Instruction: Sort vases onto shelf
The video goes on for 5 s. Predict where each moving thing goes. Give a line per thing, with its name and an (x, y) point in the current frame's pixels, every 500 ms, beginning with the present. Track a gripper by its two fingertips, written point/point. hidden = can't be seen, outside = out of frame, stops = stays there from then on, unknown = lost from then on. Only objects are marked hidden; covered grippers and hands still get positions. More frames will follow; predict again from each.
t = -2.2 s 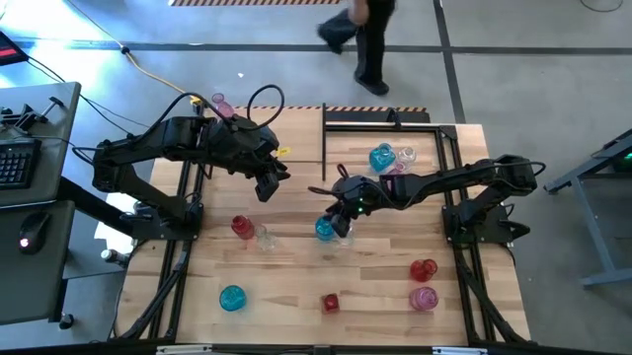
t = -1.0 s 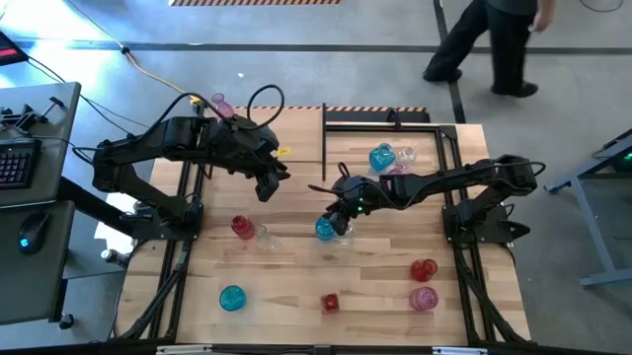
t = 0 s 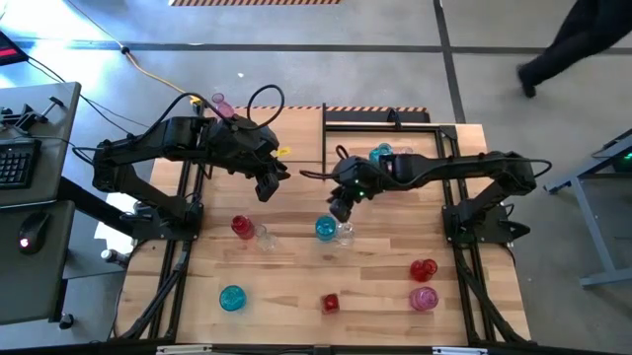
robot's right gripper: (327, 202)/(331, 196) (326, 218)/(329, 212) (325, 218)/(328, 212) (325, 218)/(329, 212) (327, 216)/(331, 211) (327, 225)/(331, 219) (326, 221)/(330, 215) (326, 223)/(330, 218) (326, 219)/(329, 216) (326, 217)/(326, 217) (324, 219)/(324, 219)

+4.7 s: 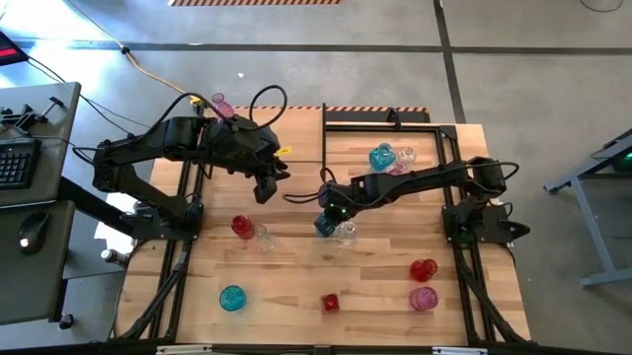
teal glass vase: (326, 226) (319, 226) (311, 213) (313, 176) (315, 139) (314, 123) (313, 106) (312, 90) (311, 98) (310, 106) (311, 111)
robot's left gripper: (287, 168)/(289, 174) (287, 168)/(289, 175) (282, 172)/(284, 178) (279, 168)/(281, 175) (278, 162)/(281, 168) (275, 147)/(279, 153) (272, 137)/(277, 142) (272, 138)/(277, 143) (273, 139)/(278, 144) (276, 143)/(281, 148) (281, 148)/(286, 153)
robot's right gripper: (326, 218)/(326, 218) (320, 216)/(320, 216) (313, 203)/(313, 203) (313, 169)/(313, 169) (320, 131)/(320, 131) (321, 101)/(321, 101) (319, 76)/(319, 76) (321, 84)/(321, 84) (318, 95)/(318, 95) (317, 100)/(317, 100) (318, 105)/(318, 105)

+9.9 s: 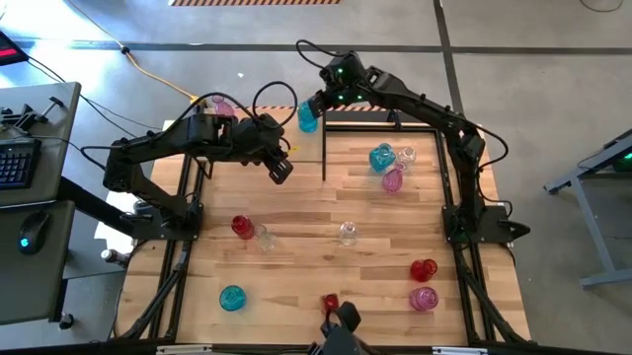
robot's left gripper: (281, 148)/(285, 153) (281, 148)/(285, 153) (281, 148)/(285, 153) (281, 148)/(285, 153) (281, 150)/(286, 155) (274, 157)/(278, 162) (259, 175)/(262, 181) (242, 196)/(245, 202) (229, 205)/(233, 210) (232, 211)/(235, 216) (235, 212)/(238, 217)
robot's right gripper: (309, 102)/(312, 100) (308, 103)/(312, 101) (307, 101)/(311, 100) (307, 99)/(311, 97) (308, 96)/(312, 94) (323, 95)/(326, 92) (333, 128)/(336, 125) (327, 155)/(330, 152) (324, 176)/(326, 173) stops

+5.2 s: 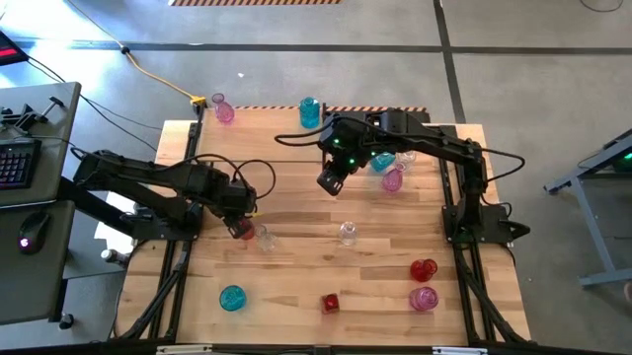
red glass vase: (243, 227) (243, 228) (242, 228) (242, 229) (242, 229) (242, 228) (242, 227) (243, 225) (244, 210) (246, 177) (247, 144)
robot's left gripper: (234, 212)/(238, 217) (234, 213)/(238, 219) (234, 212)/(237, 218) (231, 215)/(234, 221) (233, 218)/(234, 219) (234, 218)/(234, 219) (232, 218)/(232, 219) (229, 217)/(230, 217) (231, 201)/(231, 201) (229, 170)/(229, 170) (231, 137)/(232, 137)
robot's right gripper: (324, 176)/(327, 172) (324, 176)/(327, 172) (324, 176)/(327, 172) (324, 176)/(327, 172) (324, 176)/(327, 172) (324, 176)/(327, 172) (324, 176)/(327, 172) (323, 176)/(326, 172) (323, 174)/(326, 170) (323, 173)/(326, 169) (322, 154)/(325, 151)

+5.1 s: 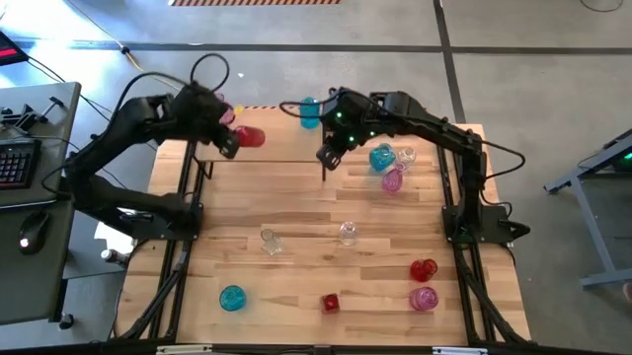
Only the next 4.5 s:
red glass vase: (247, 137) (246, 124) (246, 111) (247, 114) stops
robot's left gripper: (232, 132)/(233, 132) (238, 110)/(239, 110) (233, 102)/(234, 102) (236, 104)/(237, 104) stops
robot's right gripper: (323, 149)/(326, 146) (328, 135)/(331, 131) stops

